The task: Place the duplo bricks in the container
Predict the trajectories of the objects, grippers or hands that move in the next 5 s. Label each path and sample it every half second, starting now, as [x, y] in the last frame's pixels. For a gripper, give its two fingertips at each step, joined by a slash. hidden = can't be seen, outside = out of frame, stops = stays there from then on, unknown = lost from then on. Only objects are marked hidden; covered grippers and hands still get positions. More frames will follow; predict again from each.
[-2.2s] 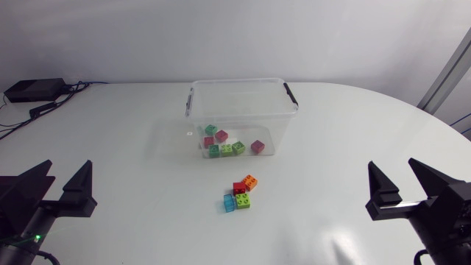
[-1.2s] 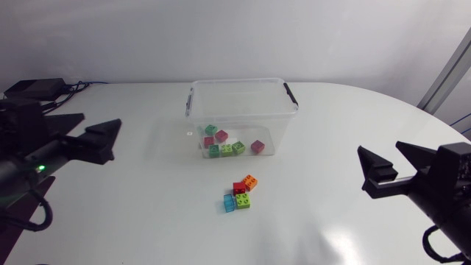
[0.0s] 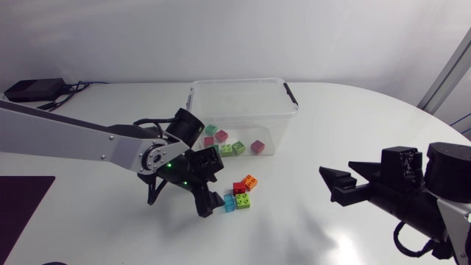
translucent blue duplo brick: [229, 203] [230, 203] [232, 203] [233, 199] [225, 195] [212, 101] [220, 113] [227, 130] stops
lime green duplo brick: [243, 200] [243, 200] [244, 200] [245, 200] [246, 199] [246, 199] [246, 199] hidden [247, 200] [253, 175] [263, 132]
red duplo brick: [222, 136] [222, 136] [222, 136] [222, 136] [222, 136] [222, 136] [226, 138] [233, 139] stops
robot's left gripper: [215, 186]/[222, 211] [221, 194]/[228, 220] [224, 198]/[231, 222] [225, 205]/[229, 218] [220, 204]/[223, 213] [205, 99]/[211, 106] [209, 95]/[219, 103] [174, 54]/[197, 71] [156, 111]/[175, 136] [152, 126]/[169, 153] [194, 174]/[207, 200]
robot's right gripper: [318, 169]/[349, 165] [315, 173]/[345, 167] [315, 173]/[345, 167] [315, 172]/[346, 166] [311, 173]/[341, 166] [300, 182]/[331, 173] [269, 186]/[296, 174] [239, 207]/[263, 192] [236, 199]/[257, 188] [242, 202]/[251, 197] [270, 150]/[280, 147]

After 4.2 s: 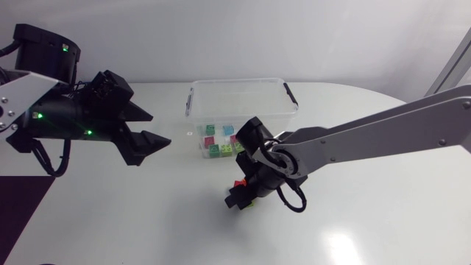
lime green duplo brick: [247, 200] [257, 158] [267, 115] [266, 99] [249, 120] [235, 138] [235, 138] [235, 138] [235, 138] [235, 138] [240, 139]
red duplo brick: [240, 188] [240, 188] [240, 188] [240, 188] [240, 188] [240, 188] [235, 179] [210, 125] [209, 92] [222, 129] [230, 138]
robot's left gripper: [153, 124]/[171, 150] [173, 149]/[187, 178] [205, 172]/[219, 196] [224, 169]/[236, 194] [233, 175]/[237, 204] [236, 177]/[238, 203] [236, 194]/[237, 202] [211, 141]/[213, 149] [204, 90]/[208, 96] [212, 96]/[221, 107] [190, 76]/[207, 94]
robot's right gripper: [238, 202]/[253, 193] [251, 197]/[260, 193] [275, 123]/[286, 121] [262, 96]/[274, 95] [263, 110]/[291, 106] [278, 148]/[307, 138] [283, 168]/[311, 158] [255, 191]/[280, 177] [237, 189]/[260, 174] [243, 190]/[259, 179] [251, 181]/[259, 175]

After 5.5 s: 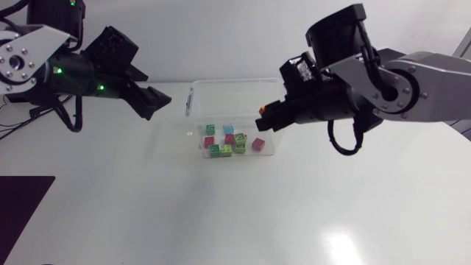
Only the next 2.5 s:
orange duplo brick: [266, 112] hidden [266, 139] stops
robot's left gripper: [149, 84]/[172, 108] [124, 95]/[153, 120] [74, 87]/[114, 110] [50, 95]/[96, 117] [29, 111]/[81, 129] [39, 138]/[88, 148]
robot's right gripper: [264, 116]/[274, 112] [247, 104]/[262, 99] [264, 92]/[295, 82] [334, 99]/[375, 89] [379, 120]/[430, 111] [379, 146]/[427, 141]

